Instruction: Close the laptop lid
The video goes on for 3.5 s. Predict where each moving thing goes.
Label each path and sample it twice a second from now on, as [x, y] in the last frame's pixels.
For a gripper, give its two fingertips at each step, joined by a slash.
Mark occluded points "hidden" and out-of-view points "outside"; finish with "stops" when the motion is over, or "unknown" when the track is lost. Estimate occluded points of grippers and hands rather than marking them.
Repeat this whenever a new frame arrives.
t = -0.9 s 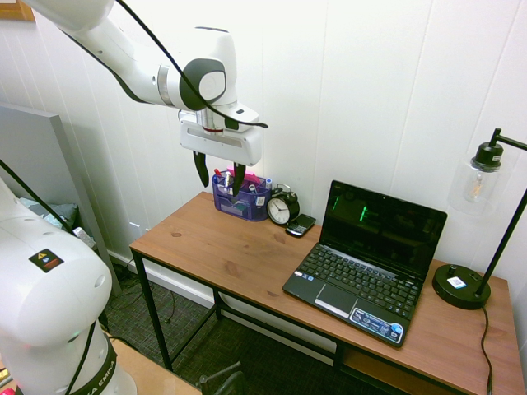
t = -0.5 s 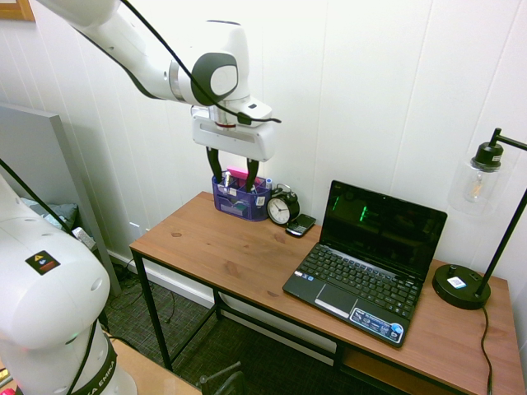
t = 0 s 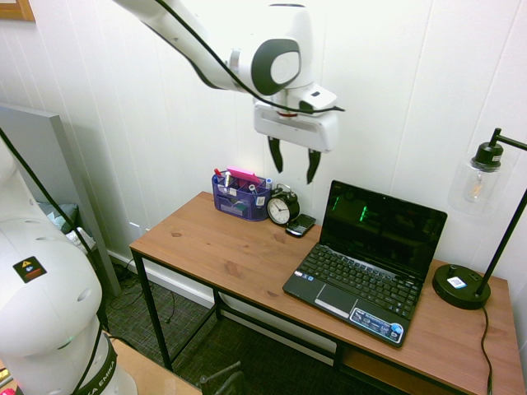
black laptop: [367, 262] [367, 262] [367, 262] [367, 262] [367, 263] [365, 266] [360, 279] [356, 290]
gripper: [318, 181]/[291, 170] [373, 184]/[346, 170] [391, 186]/[370, 173] [390, 189]/[379, 182] [385, 198]/[383, 197] [381, 209]/[381, 209] [371, 243]/[371, 243] [358, 263]/[358, 263]

